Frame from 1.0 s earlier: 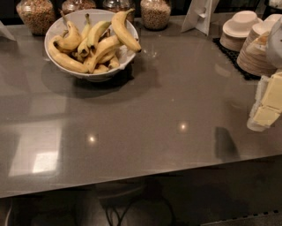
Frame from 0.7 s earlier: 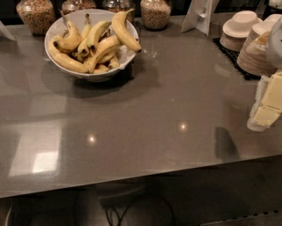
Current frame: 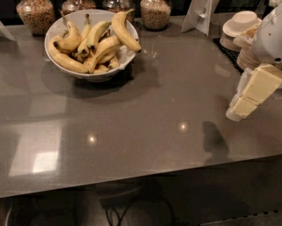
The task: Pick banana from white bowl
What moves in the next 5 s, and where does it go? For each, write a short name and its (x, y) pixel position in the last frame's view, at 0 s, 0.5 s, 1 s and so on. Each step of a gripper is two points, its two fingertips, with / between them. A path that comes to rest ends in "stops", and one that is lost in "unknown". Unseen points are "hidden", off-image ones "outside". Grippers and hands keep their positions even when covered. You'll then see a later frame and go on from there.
robot gripper: (234, 118)/(230, 113) (208, 103)/(203, 98) (189, 91)/(185, 86) (165, 77)/(161, 71) (140, 62)/(137, 57) (123, 53)/(120, 48) (119, 51)/(117, 46) (114, 48)/(115, 42) (114, 41)/(120, 34) (117, 44)/(124, 33) (120, 43)/(127, 33)

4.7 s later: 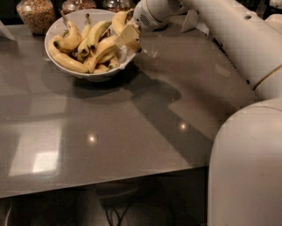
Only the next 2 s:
yellow banana: (124, 31) (124, 30) (124, 27) (123, 22) (123, 15)
robot gripper: (118, 45)/(126, 34) (121, 42)/(128, 32) (122, 39)/(128, 30) (123, 35)/(129, 25) (123, 29)/(129, 20)

